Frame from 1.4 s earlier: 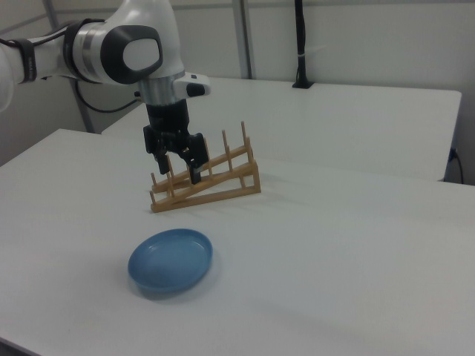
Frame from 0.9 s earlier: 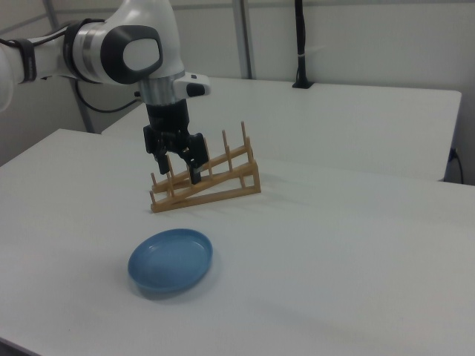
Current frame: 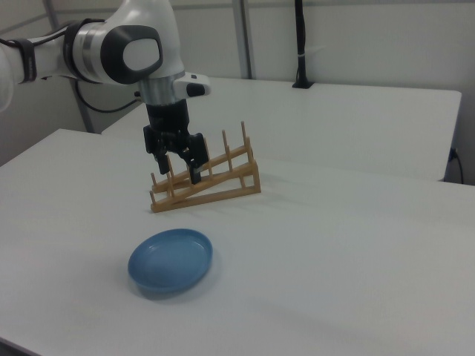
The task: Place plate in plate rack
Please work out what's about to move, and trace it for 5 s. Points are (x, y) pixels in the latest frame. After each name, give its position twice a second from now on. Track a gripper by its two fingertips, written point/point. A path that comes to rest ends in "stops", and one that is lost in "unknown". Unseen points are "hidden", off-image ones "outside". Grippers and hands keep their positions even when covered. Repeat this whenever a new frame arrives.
blue plate: (171, 260) (171, 260) (171, 260) (171, 260) (171, 260) (171, 260) (171, 260) (171, 260) (170, 256) (171, 241) (178, 206)
gripper: (196, 182)/(168, 173) (197, 184)/(168, 175) (199, 181)/(170, 173) (202, 189)/(174, 182) (209, 203)/(177, 198) (217, 226)/(182, 223) (221, 241)/(191, 239) (222, 250)/(200, 249) (215, 253)/(205, 253) (209, 251)/(206, 251) (212, 227)/(210, 227)

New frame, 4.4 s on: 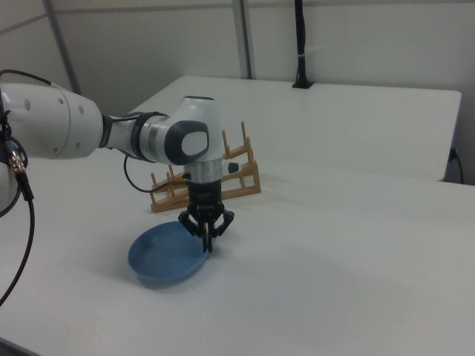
blue plate: (168, 251) (176, 216) (183, 181) (198, 147) (220, 115) (228, 108) (231, 112) (234, 115) (235, 123) (235, 132) (235, 133)
gripper: (211, 251)/(208, 251) (210, 240)/(208, 240) (216, 177)/(214, 177) (234, 131)/(232, 132) (238, 98)/(237, 99) (242, 103)/(241, 104) (240, 89)/(239, 89) (243, 102)/(242, 103) (239, 114)/(238, 115) (241, 116)/(234, 121) (228, 116)/(211, 117)

